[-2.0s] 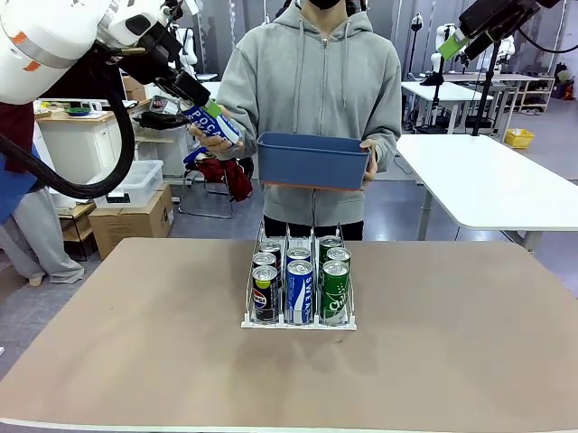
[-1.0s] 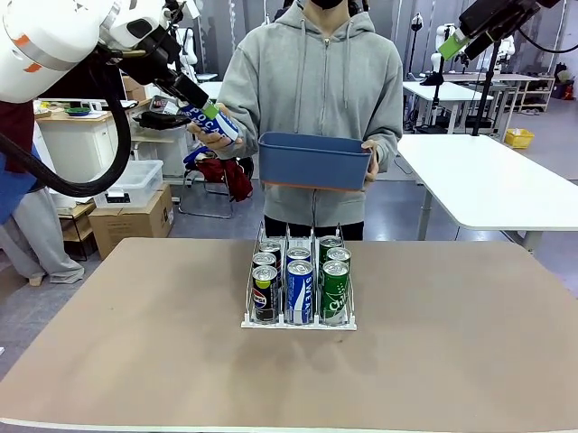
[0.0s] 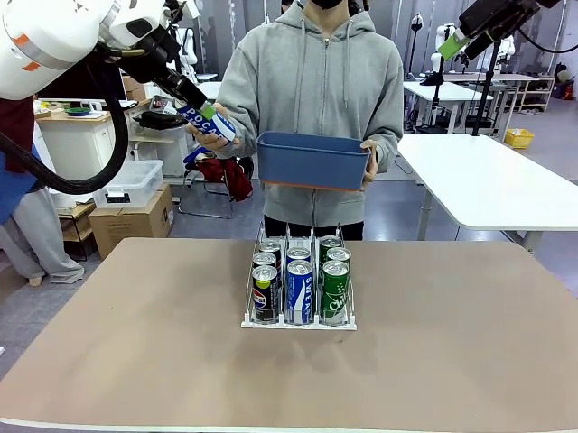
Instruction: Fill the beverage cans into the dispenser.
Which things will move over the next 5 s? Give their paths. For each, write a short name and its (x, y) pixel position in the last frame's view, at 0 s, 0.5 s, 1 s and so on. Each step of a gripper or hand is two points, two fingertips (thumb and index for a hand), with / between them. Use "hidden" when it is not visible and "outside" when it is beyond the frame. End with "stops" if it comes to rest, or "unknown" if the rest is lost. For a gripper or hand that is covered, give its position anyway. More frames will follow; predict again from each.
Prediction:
blue Pocari Sweat can: (207, 122) (207, 122) (207, 121) (207, 121) (206, 120) (206, 121) (206, 124) (206, 124) (205, 127) (198, 141) (188, 172)
blue plastic bin: (312, 161) (312, 161) (312, 161) (312, 161) (312, 161) (309, 159) (303, 156) (296, 158) (300, 158) (311, 157) (318, 158)
hand on the left: (215, 105)/(197, 131) (215, 105)/(198, 131) (215, 104)/(198, 132) (214, 104)/(197, 131) (214, 104)/(197, 131) (215, 104)/(196, 133) (221, 101)/(189, 139) (238, 122)/(226, 156) (253, 134)/(253, 167) (266, 135)/(260, 169) (273, 137)/(266, 171)
hand on the right: (360, 145)/(365, 175) (360, 146)/(365, 176) (360, 146)/(365, 176) (360, 146)/(365, 175) (360, 145)/(365, 175) (357, 143)/(362, 173) (350, 139)/(356, 168) (343, 140)/(349, 169) (348, 139)/(354, 168) (359, 140)/(363, 170) (363, 139)/(369, 169)
robot's left gripper: (206, 113)/(204, 111) (211, 114)/(197, 106) (209, 115)/(196, 107) (209, 112)/(195, 105) (210, 113)/(196, 105) (210, 114)/(196, 106) (210, 114)/(196, 107) (210, 115)/(196, 107) (210, 115)/(196, 107) (207, 129)/(190, 123) (195, 162)/(175, 153)

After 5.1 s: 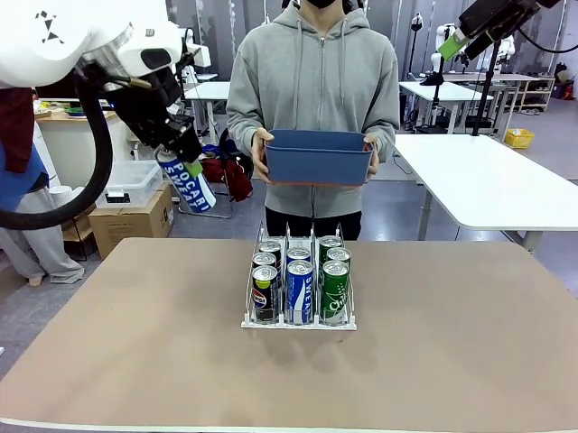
blue Pocari Sweat can: (186, 179) (187, 188) (194, 192) (223, 217) (251, 253) (271, 265) (277, 278) (282, 288) (289, 286) (296, 286) (296, 291)
robot's left gripper: (196, 170)/(176, 161) (198, 182)/(178, 172) (201, 181)/(181, 172) (232, 209)/(211, 197) (258, 248)/(238, 230) (284, 268)/(268, 247) (284, 268)/(268, 248) (293, 291)/(277, 272) (301, 287)/(284, 269) (306, 286)/(290, 267) (308, 288)/(292, 270)

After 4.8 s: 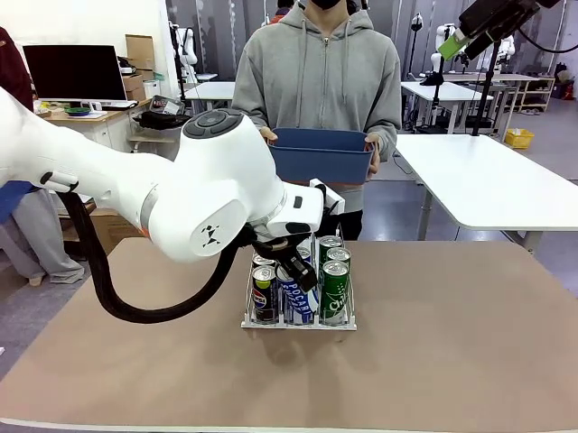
blue Pocari Sweat can: (299, 292) (299, 292) (299, 287) (298, 280) (297, 274) hidden hidden hidden hidden hidden hidden
blue Pocari Sweat can: (298, 277) (298, 277) (299, 272) (299, 266) (299, 260) (300, 261) (300, 262) (300, 262) (300, 262) (300, 262) hidden

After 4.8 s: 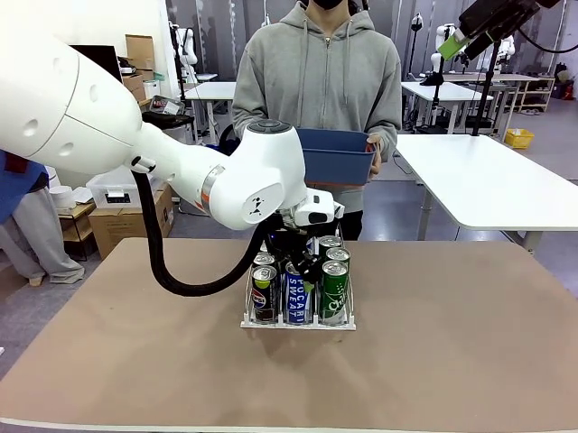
robot's left gripper: (310, 289)/(284, 269) (311, 279)/(283, 258) (312, 281)/(284, 260) (309, 257)/(284, 238) (255, 200)/(236, 183) (225, 119)/(217, 107) (206, 69)/(195, 63) (209, 70)/(198, 64) (209, 70)/(198, 64) (209, 68)/(198, 62) (206, 62)/(195, 56)

